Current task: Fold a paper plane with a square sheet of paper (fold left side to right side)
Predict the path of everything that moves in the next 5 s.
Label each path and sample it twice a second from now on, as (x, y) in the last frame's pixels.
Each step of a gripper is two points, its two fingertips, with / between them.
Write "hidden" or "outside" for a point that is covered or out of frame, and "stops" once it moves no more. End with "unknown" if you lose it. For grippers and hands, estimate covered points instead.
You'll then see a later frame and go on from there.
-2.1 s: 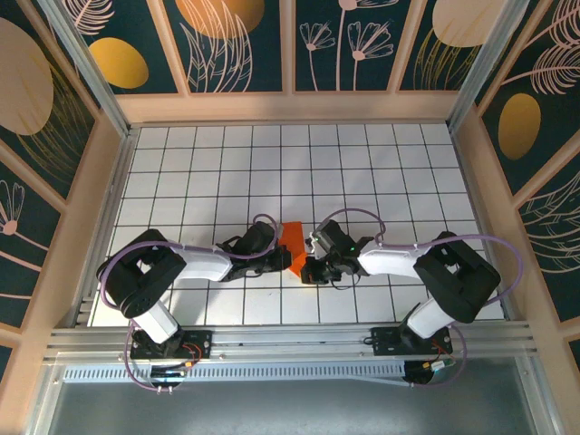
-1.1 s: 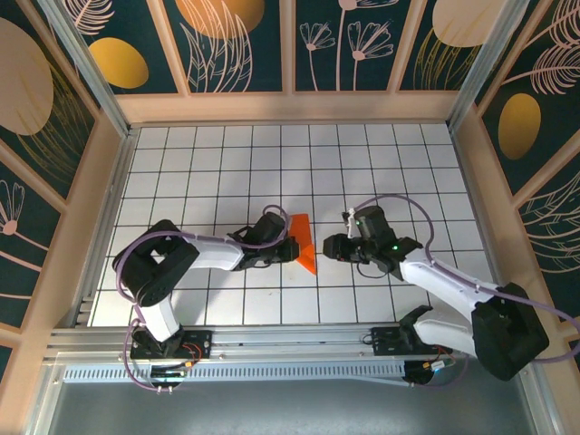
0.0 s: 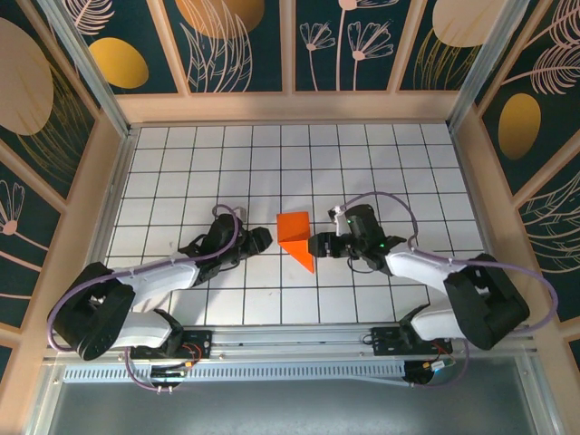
robot's left gripper: (257, 241)/(269, 236) (257, 241)/(269, 235) (259, 241)/(273, 234) (269, 235)/(280, 227) (281, 229)/(289, 223) (285, 220)/(285, 220) stops
robot's right gripper: (308, 245)/(324, 244) (304, 245)/(314, 243) (308, 243)/(308, 243) (310, 240)/(311, 239) (312, 239)/(312, 239) (317, 240)/(320, 240) (304, 235)/(317, 232) (293, 262)/(306, 257) (300, 260)/(309, 257) (300, 258)/(305, 256) (301, 258)/(301, 258)

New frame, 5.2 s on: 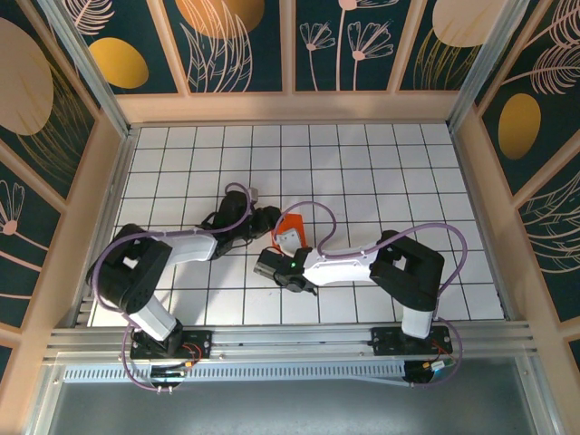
robot's left gripper: (274, 221)/(281, 216) (236, 214)/(246, 206) (242, 239)/(251, 233) (257, 246)/(265, 242) (268, 253)/(276, 248) (274, 251)/(283, 246) stops
robot's right gripper: (302, 259)/(302, 258) (301, 262)/(301, 262) (296, 265)/(297, 265) (297, 268)/(297, 268) (295, 269)/(296, 269) (296, 269)/(296, 269) (295, 269)/(296, 269) (294, 268)/(296, 268) (297, 249)/(303, 249) (290, 260)/(298, 260) (288, 260)/(293, 260)

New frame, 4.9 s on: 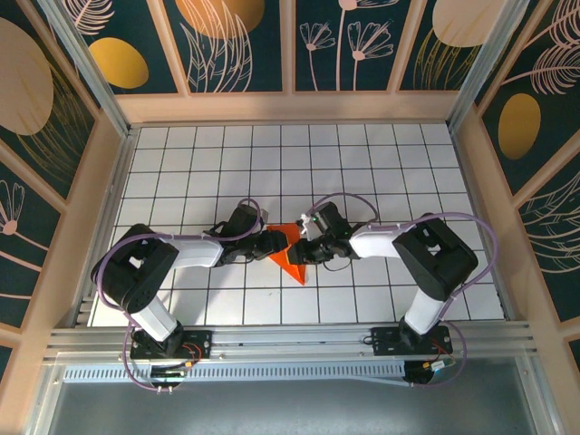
robot's right gripper: (288, 260)/(294, 260) (289, 260)/(291, 260) (291, 263)/(292, 263) (293, 266)/(293, 266) (292, 265)/(292, 265) (292, 266)/(292, 266) (291, 262)/(295, 262) (300, 250)/(306, 251) (295, 252)/(300, 254) (296, 253)/(296, 253) (301, 255)/(301, 255)

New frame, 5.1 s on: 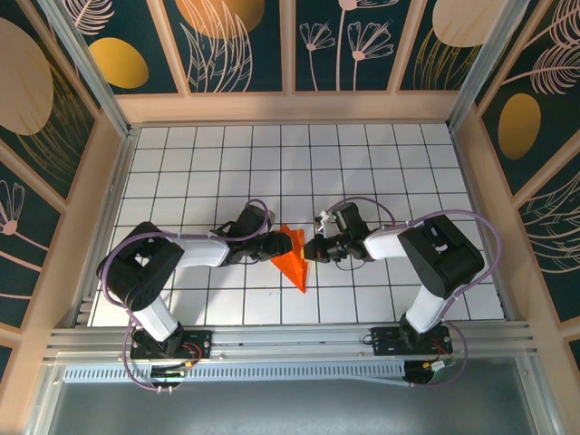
robot's left gripper: (281, 250)/(290, 247) (281, 250)/(290, 247) (281, 249)/(293, 245) (288, 238)/(288, 238) (294, 248)/(294, 248) stops
robot's right gripper: (302, 256)/(302, 256) (303, 256)/(303, 256) (303, 255)/(304, 255) (303, 256)/(303, 256) (303, 256)/(303, 256) (303, 256)/(303, 256) (303, 256)/(303, 256) (303, 256)/(303, 256) (306, 245)/(309, 246) (298, 274)/(298, 274) (299, 279)/(299, 279)

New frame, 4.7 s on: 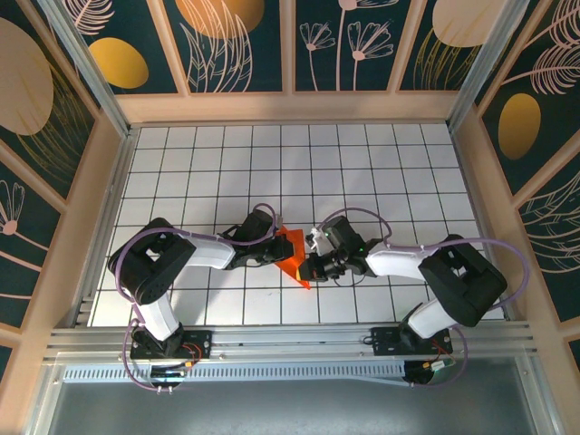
robot's right gripper: (298, 278)/(298, 278) (300, 282)/(300, 282) (300, 284)/(300, 284) (300, 284)/(300, 284) (301, 286)/(301, 286) (302, 288)/(302, 288) (302, 288)/(302, 288) (305, 291)/(306, 291) (305, 283)/(305, 283) (299, 270)/(299, 270) (302, 273)/(302, 273)

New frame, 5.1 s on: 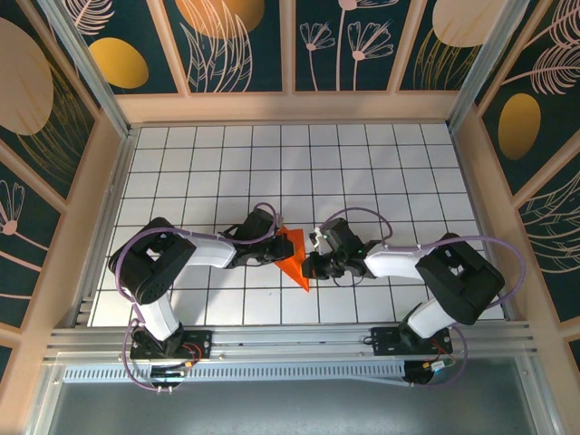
robot's left gripper: (292, 251)/(292, 251) (292, 251)/(292, 251) (292, 244)/(292, 244) (297, 253)/(297, 253) (295, 254)/(295, 254) (286, 240)/(286, 240) (279, 224)/(279, 224) (264, 217)/(264, 217) (291, 243)/(291, 243) stops

